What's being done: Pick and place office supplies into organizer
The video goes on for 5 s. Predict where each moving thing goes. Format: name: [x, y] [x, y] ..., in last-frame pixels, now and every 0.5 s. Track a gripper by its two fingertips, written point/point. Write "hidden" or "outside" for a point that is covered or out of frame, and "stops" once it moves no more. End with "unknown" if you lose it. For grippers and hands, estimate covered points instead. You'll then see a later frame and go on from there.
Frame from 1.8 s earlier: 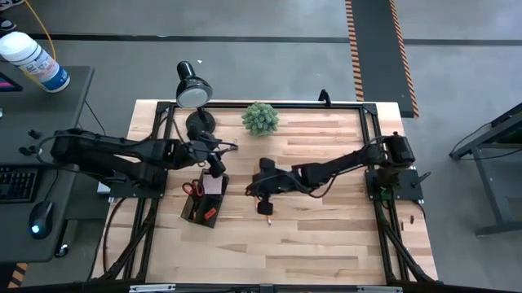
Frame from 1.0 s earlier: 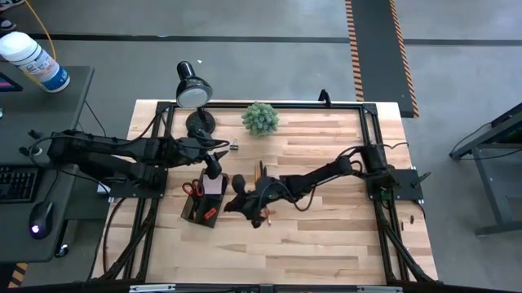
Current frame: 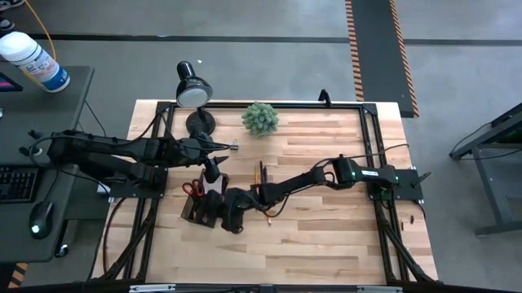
robot's right gripper: [206, 215]/[206, 215] [209, 214]/[208, 213] [212, 211]/[208, 210] [221, 204]/[216, 201] [249, 184]/[245, 179] [262, 171]/[261, 165] [271, 163]/[272, 158] [260, 171]/[261, 168] [257, 170]/[258, 168] [262, 160]/[266, 157] [258, 162]/[263, 158]

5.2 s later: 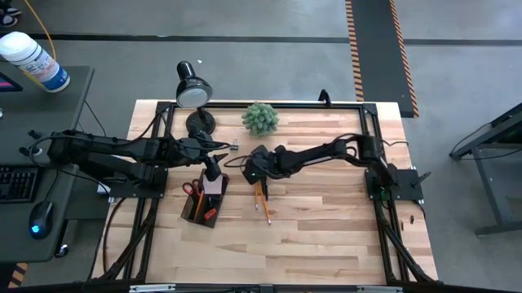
black pen: [262, 177] [263, 177] [264, 175] hidden hidden hidden [215, 202] [213, 189] [214, 178] stops
black pen: [266, 183] [265, 183] [268, 176] [279, 173] [286, 173] [286, 173] [286, 173] [286, 173] hidden hidden hidden
robot's left gripper: [224, 145]/[228, 153] [224, 145]/[228, 154] [224, 145]/[228, 154] [223, 145]/[227, 154] [222, 145]/[226, 153] [221, 146]/[225, 154] [224, 156]/[227, 165] [211, 158]/[213, 169] [215, 172]/[214, 183] [221, 175]/[221, 188] [222, 170]/[224, 182]
robot's right gripper: [257, 163]/[263, 159] [259, 165]/[263, 162] [260, 165]/[260, 165] [258, 168]/[259, 168] [236, 181]/[237, 180] [211, 211]/[211, 210] [211, 203]/[211, 202] [214, 191]/[214, 189] [215, 177]/[215, 176] stops

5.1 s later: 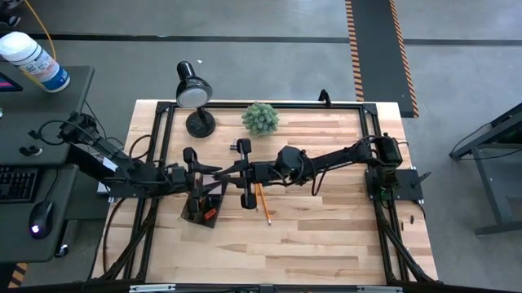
black pen: [215, 176] [215, 176] [215, 176] [215, 176] [216, 176] [218, 177] [218, 179] [210, 184] [200, 195] [194, 204] [194, 205]
robot's left gripper: [222, 170]/[224, 182] [222, 171]/[223, 183] [224, 170]/[226, 182] [225, 169]/[227, 181] [226, 175]/[226, 176] [227, 176]/[227, 177] [225, 175]/[225, 176] [211, 182]/[211, 183] [205, 192]/[205, 193] [195, 206]/[195, 206] [194, 201]/[194, 201]
robot's right gripper: [216, 176]/[215, 175] [216, 176]/[215, 175] [216, 176]/[215, 175] [215, 176]/[215, 175] [215, 175]/[215, 175] [213, 178]/[213, 169] [234, 170]/[234, 156] [260, 152]/[263, 145] [265, 159]/[267, 152] [260, 160]/[262, 154] [257, 160]/[259, 153]

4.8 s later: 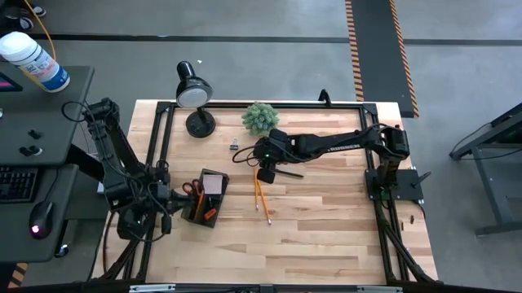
black pen: [286, 173] [286, 173] [286, 173] [286, 173] [286, 173] [286, 173] [286, 173] [286, 173] [286, 173] [285, 173] [280, 181]
robot's left gripper: [194, 201]/[194, 201] [194, 201]/[194, 203] [194, 196]/[195, 203] [194, 188]/[195, 195] [194, 187]/[195, 195] [193, 185]/[195, 192] [196, 172]/[199, 179] [199, 166]/[203, 172] stops
robot's right gripper: [258, 160]/[261, 154] [257, 161]/[259, 155] [256, 161]/[258, 155] [258, 169]/[260, 163] [283, 167]/[284, 163] [283, 170]/[283, 168] [278, 170]/[279, 167] [273, 174]/[274, 169] [275, 172]/[275, 168] [274, 172]/[274, 170] [267, 171]/[267, 171]

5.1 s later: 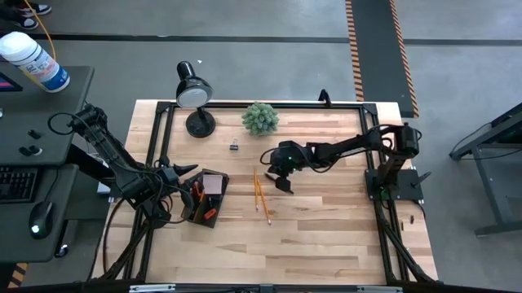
black pen: [279, 183] [279, 183] [279, 183] [279, 183] [279, 183] [278, 185] [277, 187] [277, 187] [277, 187] [273, 187] [264, 181]
robot's right gripper: [268, 172]/[268, 171] [269, 175]/[270, 171] [269, 175]/[271, 170] [268, 177]/[271, 173] [268, 178]/[269, 177] [265, 180]/[266, 180] [263, 180]/[263, 180] [263, 185]/[265, 181] stops

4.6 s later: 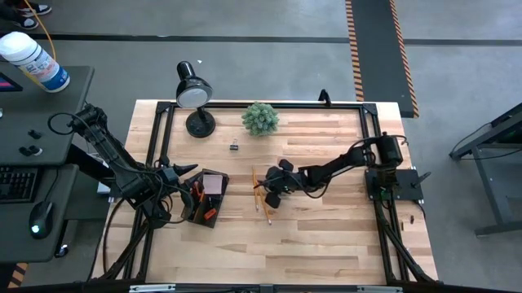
black pen: [272, 186] [262, 180] [252, 173] [241, 172] [229, 179] [225, 187] [221, 195] stops
robot's left gripper: [198, 166]/[202, 172] [198, 166]/[202, 172] [198, 166]/[202, 172] [199, 165]/[204, 171] [201, 166]/[205, 173] [210, 180]/[212, 189] [226, 183]/[226, 193] [230, 187]/[229, 196] [228, 181]/[229, 190] [235, 177]/[235, 187] [239, 181]/[239, 189]
robot's right gripper: [267, 185]/[267, 184] [267, 185]/[267, 184] [256, 178]/[257, 177] [243, 168]/[242, 166] [227, 181]/[227, 179] [218, 186]/[218, 184] [224, 195]/[223, 193] [223, 193]/[222, 191] stops

